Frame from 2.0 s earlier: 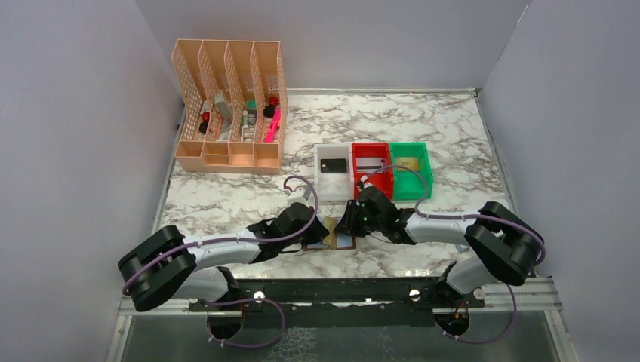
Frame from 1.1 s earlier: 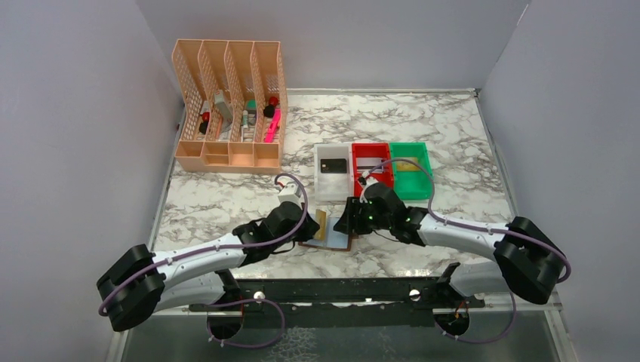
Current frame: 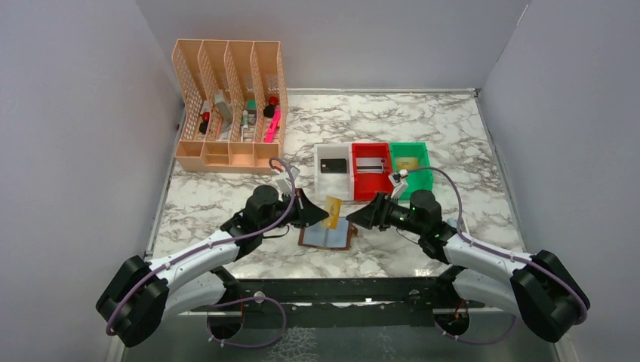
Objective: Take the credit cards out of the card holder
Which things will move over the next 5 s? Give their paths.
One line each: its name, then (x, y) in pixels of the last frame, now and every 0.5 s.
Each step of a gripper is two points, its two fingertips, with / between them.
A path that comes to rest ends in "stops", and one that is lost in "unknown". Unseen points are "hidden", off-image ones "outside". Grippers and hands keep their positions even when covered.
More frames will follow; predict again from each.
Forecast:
gold card: (332, 212) (339, 213) (341, 215) (342, 215) (343, 214) (345, 213) (354, 207) (380, 182) (404, 160) hidden (388, 168)
robot's left gripper: (328, 213)/(328, 213) (335, 214)/(335, 214) (336, 215)/(336, 215) (337, 216)/(337, 216) (338, 215)/(338, 215) (339, 215)/(339, 215) (333, 219)/(339, 219) (335, 232)/(343, 232) (332, 233)/(343, 235) (328, 236)/(339, 238) (324, 232)/(337, 234)
robot's right gripper: (347, 218)/(356, 217) (344, 219)/(346, 219) (342, 219)/(343, 219) (345, 222)/(345, 222) (345, 218)/(346, 218) (346, 215)/(346, 215) (355, 208)/(355, 208) (391, 175)/(391, 175) (405, 160)/(405, 160) (404, 166)/(404, 166) (386, 170)/(386, 170)

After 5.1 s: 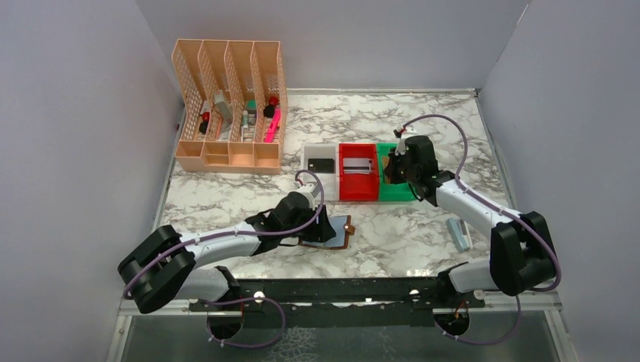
robot's right gripper: (385, 171)/(385, 171) (394, 163)/(394, 163) (397, 159)/(397, 159) (392, 160)/(393, 160) (389, 166)/(393, 160) (391, 167)/(397, 161) (388, 162)/(391, 161) (386, 178)/(389, 178) (385, 170)/(388, 170) (383, 164)/(387, 165) (385, 169)/(390, 170)

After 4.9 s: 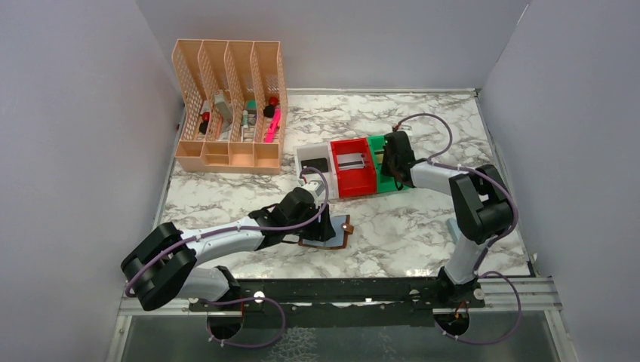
robot's left gripper: (321, 231)/(335, 234) (322, 232)/(335, 234) (316, 221)/(331, 223) (308, 222)/(324, 222) (290, 217)/(310, 216) (291, 219)/(311, 218) (306, 229)/(324, 231) (311, 231)/(323, 232) (317, 232)/(327, 233) (318, 232)/(327, 232) (322, 233)/(329, 233)
robot's right gripper: (384, 167)/(389, 168) (389, 182)/(394, 182) (385, 171)/(398, 172) (347, 217)/(363, 214) (327, 226)/(339, 222) (333, 235)/(346, 231) (332, 229)/(342, 227) (328, 229)/(337, 227) (343, 234)/(355, 232) (348, 235)/(363, 233) (344, 235)/(353, 234)

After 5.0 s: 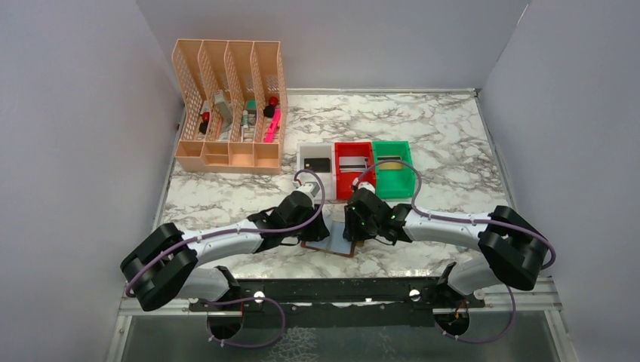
brown card holder: (331, 237) (323, 238) (316, 238) (315, 238) (317, 236) (325, 230) (333, 225) (333, 223) (331, 222) (331, 226) (334, 232)
robot's left gripper: (322, 233)/(329, 233) (325, 236)/(331, 237) (313, 230)/(322, 230) (308, 234)/(315, 234) (308, 235)/(315, 235) (307, 232)/(317, 233) (304, 231)/(316, 232) (283, 215)/(297, 212) (281, 220)/(295, 216) (284, 223)/(298, 219) (292, 225)/(305, 223)
robot's right gripper: (344, 235)/(353, 234) (333, 234)/(344, 234) (329, 232)/(338, 233) (322, 232)/(329, 233) (326, 234)/(330, 234) (338, 227)/(338, 227) (348, 214)/(357, 213) (317, 220)/(332, 217) (312, 222)/(331, 218) (320, 226)/(326, 224) (326, 242)/(329, 241)

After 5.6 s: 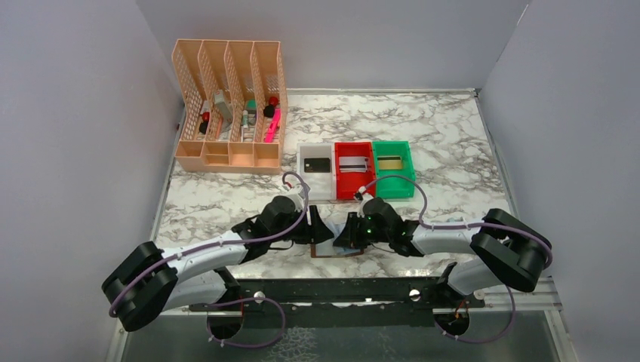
robot's left gripper: (321, 233)/(333, 234) (327, 227)/(340, 226) (340, 226)/(350, 225) (350, 229)/(360, 229) (352, 229)/(363, 229) (316, 213)/(335, 212) (277, 216)/(299, 207) (273, 218)/(296, 208) (274, 219)/(296, 210) stops
robot's right gripper: (334, 244)/(336, 244) (335, 244)/(338, 244) (336, 242)/(342, 242) (355, 233)/(362, 234) (360, 229)/(367, 229) (348, 222)/(357, 221) (320, 237)/(332, 232) (316, 243)/(329, 237) (319, 239)/(320, 239) (319, 240)/(319, 240) (316, 240)/(328, 235)

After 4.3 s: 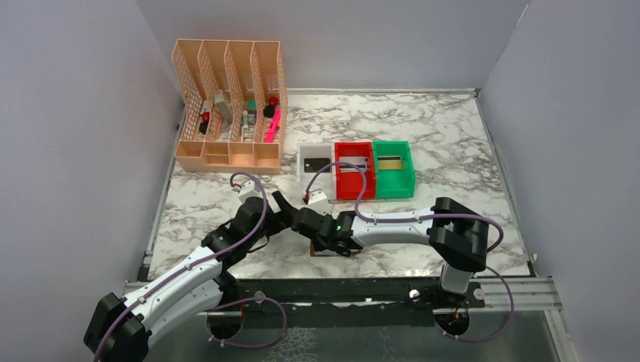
robot's left gripper: (275, 220)/(298, 211) (277, 220)/(300, 211) (279, 219)/(301, 211) (279, 219)/(301, 211) (279, 220)/(301, 211) (279, 220)/(301, 212) (281, 223)/(303, 216) (300, 218)/(321, 216) (316, 215)/(335, 214) (329, 216)/(341, 215) (322, 222)/(336, 219)
robot's right gripper: (319, 239)/(319, 239) (320, 239)/(320, 239) (322, 242)/(336, 237) (324, 238)/(327, 237) (318, 238)/(336, 232) stops

